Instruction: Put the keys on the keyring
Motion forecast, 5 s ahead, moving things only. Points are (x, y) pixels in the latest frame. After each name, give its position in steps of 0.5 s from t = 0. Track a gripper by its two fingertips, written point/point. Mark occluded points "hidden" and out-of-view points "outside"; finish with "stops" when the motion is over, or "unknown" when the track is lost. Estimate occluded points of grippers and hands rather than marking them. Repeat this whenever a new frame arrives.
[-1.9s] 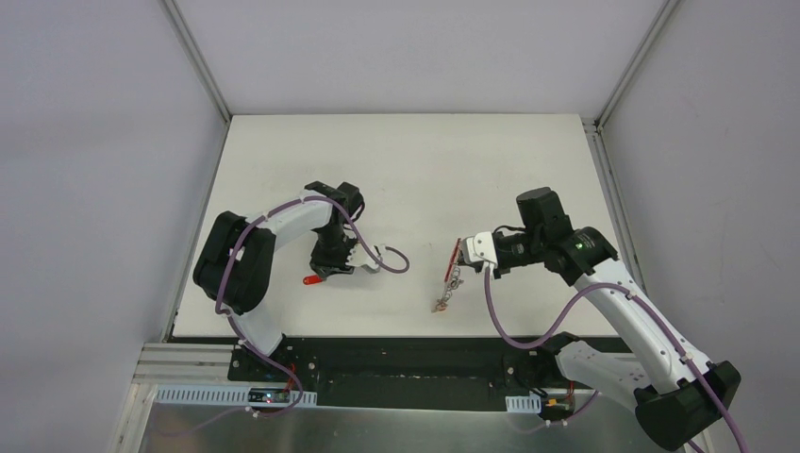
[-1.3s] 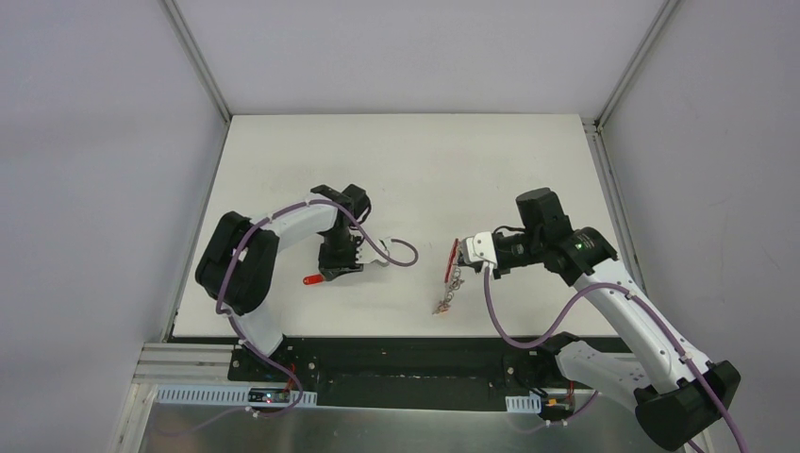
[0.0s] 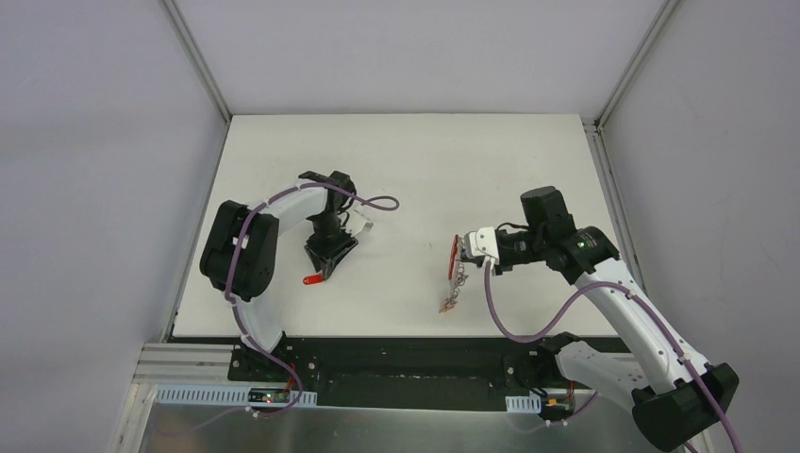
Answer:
robot's left gripper: (319, 269)/(327, 277) (324, 269)/(332, 276) (317, 271)/(334, 286) (321, 276)/(342, 291) (335, 278)/(355, 292) (340, 275)/(358, 293) (323, 273)/(336, 289) (328, 281)/(338, 292) (331, 287)/(335, 292) (339, 288)/(344, 295) (327, 291)/(336, 304)

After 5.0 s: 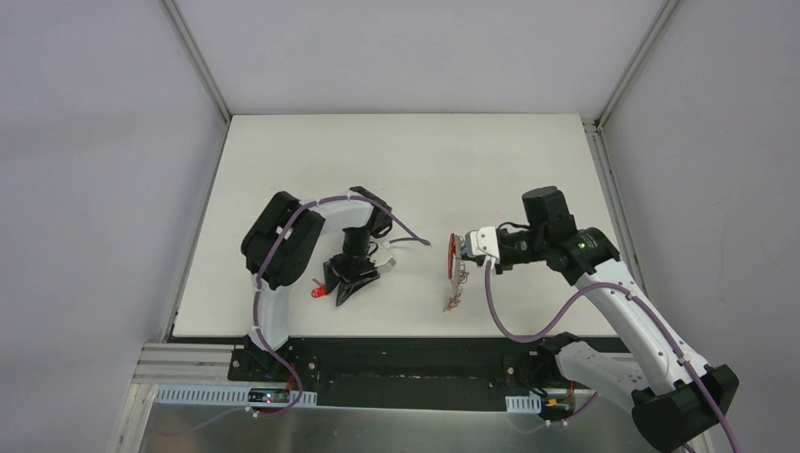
key with red tag: (319, 290) (332, 286) (346, 283) (351, 280) (349, 282) (351, 281) (354, 279) (356, 270) (372, 254) (395, 252) (415, 262)
red-handled keyring holder with keys: (456, 269) (456, 269) (456, 268) (457, 268) (457, 268) (456, 268) (456, 268) (455, 269) (446, 269) (439, 272) (435, 279)
robot's left gripper: (328, 292)/(337, 305) (335, 289)/(345, 301) (359, 286)/(368, 298) (354, 269)/(361, 283) (351, 273)/(358, 285) (354, 280)/(357, 286) (358, 276)/(359, 279) (357, 263)/(359, 265) (371, 244)/(372, 247) (404, 246)/(404, 249) (422, 258)/(423, 260)
robot's right gripper: (462, 257)/(462, 257) (462, 257)/(462, 257) (462, 257)/(462, 257) (463, 257)/(463, 257) (463, 257)/(463, 257) (463, 257)/(463, 257) (463, 257)/(463, 257) (462, 258)/(462, 258) (452, 253)/(452, 253) (442, 253)/(442, 253) (436, 263)/(436, 262)

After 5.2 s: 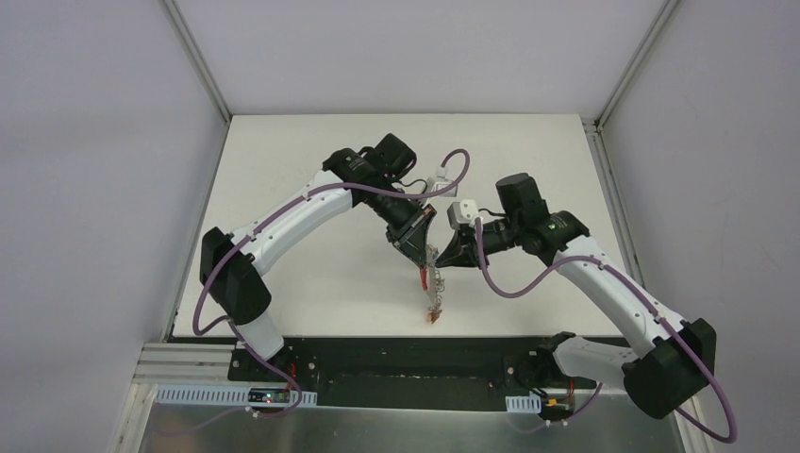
key with red tag: (425, 267) (428, 269) (432, 272) (436, 282) stops
robot's left gripper: (427, 263)/(428, 264) (429, 264)/(430, 265) (430, 266)/(431, 267) (438, 275)/(439, 276) stops
robot's right gripper: (435, 264)/(435, 264) (439, 269)/(439, 269) (443, 275)/(443, 275) stops

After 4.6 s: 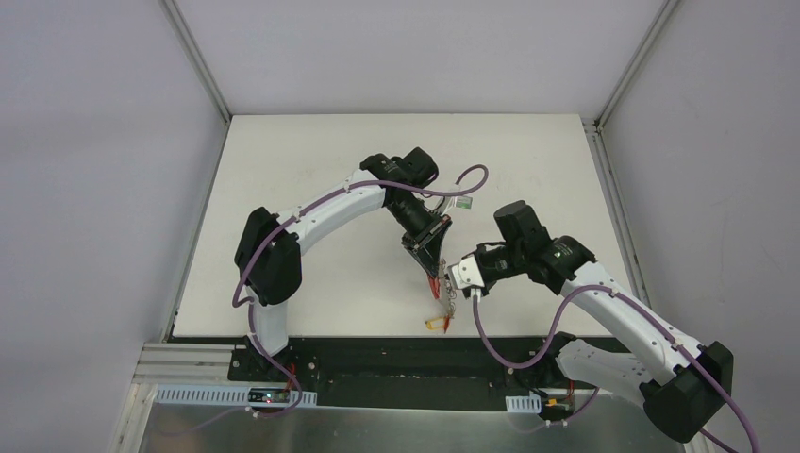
key with red tag: (432, 284) (434, 285) (435, 285) (434, 287) (431, 283) (427, 272) (426, 256) (422, 242) stops
red-handled keyring holder with keys: (444, 289) (444, 290) (444, 290) (443, 292) (439, 289) (436, 284) (432, 266) (427, 250) stops
robot's left gripper: (438, 274)/(440, 275) (438, 275)/(439, 276) (437, 275)/(438, 276) (435, 277)/(436, 278) (433, 274)/(435, 276) (426, 260)/(431, 264) (411, 239)/(417, 249) (420, 227)/(422, 238) (427, 228)/(428, 234) (426, 233)/(426, 237) (422, 234)/(422, 244)
robot's right gripper: (445, 277)/(445, 277) (445, 277)/(445, 277) (445, 277)/(445, 277) (444, 277)/(444, 277) (442, 274)/(442, 274) (439, 269)/(439, 269) (437, 253)/(437, 253) (430, 233)/(430, 233) (431, 231)/(431, 231) stops

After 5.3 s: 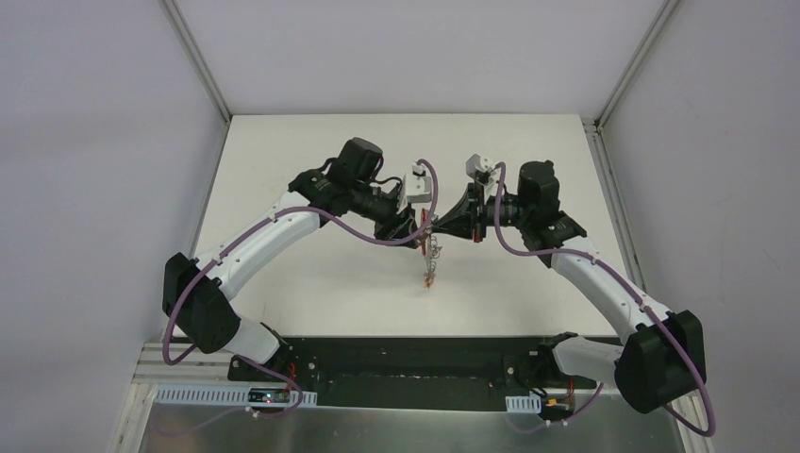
key with red tag: (422, 241) (428, 245) (426, 246) (425, 246) (424, 243) (414, 245) (408, 258) (411, 259) (420, 262) stops
red-handled keyring holder with keys: (429, 248) (430, 251) (430, 254) (430, 253) (429, 252) (422, 253) (414, 266) (414, 266) (425, 273) (427, 275) (422, 271)
robot's left gripper: (420, 231)/(420, 244) (426, 225)/(426, 238) (431, 228)/(431, 235) (432, 231)/(432, 234) (431, 232)/(431, 234) (423, 232)/(424, 234) (413, 243)/(414, 246) (413, 247)/(413, 250) (424, 249)/(425, 251) stops
robot's right gripper: (432, 227)/(432, 227) (433, 232)/(433, 232) (434, 233)/(434, 233) (434, 233)/(434, 232) (434, 233)/(434, 232) (437, 249)/(436, 234) (445, 265)/(439, 230) (438, 263)/(434, 233) (429, 254)/(434, 222) (430, 242)/(435, 219) (429, 237)/(433, 221)

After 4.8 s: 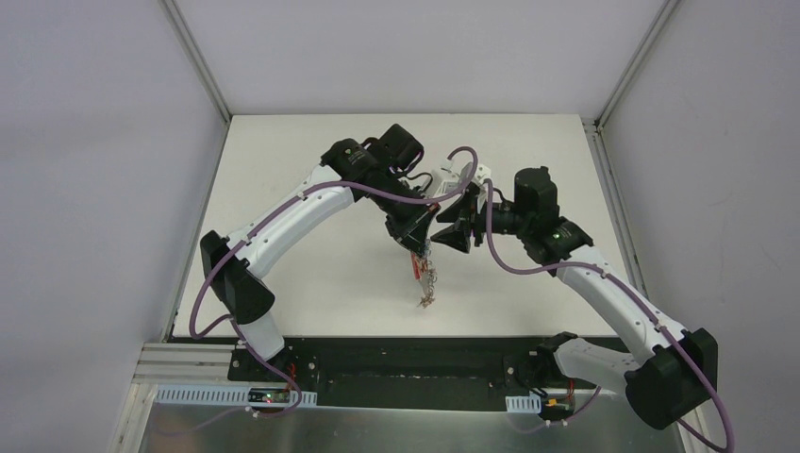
key with red tag: (418, 265) (413, 265) (415, 267) (418, 262) (421, 258) (424, 258) (422, 258) (423, 258) (424, 256) (426, 249) (428, 240)
red-handled keyring holder with keys: (424, 270) (419, 272) (419, 273) (423, 268) (428, 264) (432, 266) (430, 267) (430, 265) (430, 263) (430, 256) (430, 250)
robot's left gripper: (425, 253)/(426, 255) (419, 253)/(419, 255) (418, 252)/(418, 254) (418, 253)/(418, 256) (426, 244)/(427, 247) (430, 242)/(430, 244) (429, 241)/(429, 244) (430, 240)/(430, 242) (430, 240)/(430, 242) (428, 231)/(428, 239) (426, 222)/(427, 235)
robot's right gripper: (431, 237)/(435, 219) (434, 245)/(435, 229) (436, 257)/(435, 248) (431, 255)/(430, 246) (431, 249)/(430, 242) (432, 247)/(431, 239) (432, 246)/(432, 242) (432, 247)/(431, 245) (432, 246)/(432, 246) (431, 240)/(431, 240) (432, 232)/(432, 232)

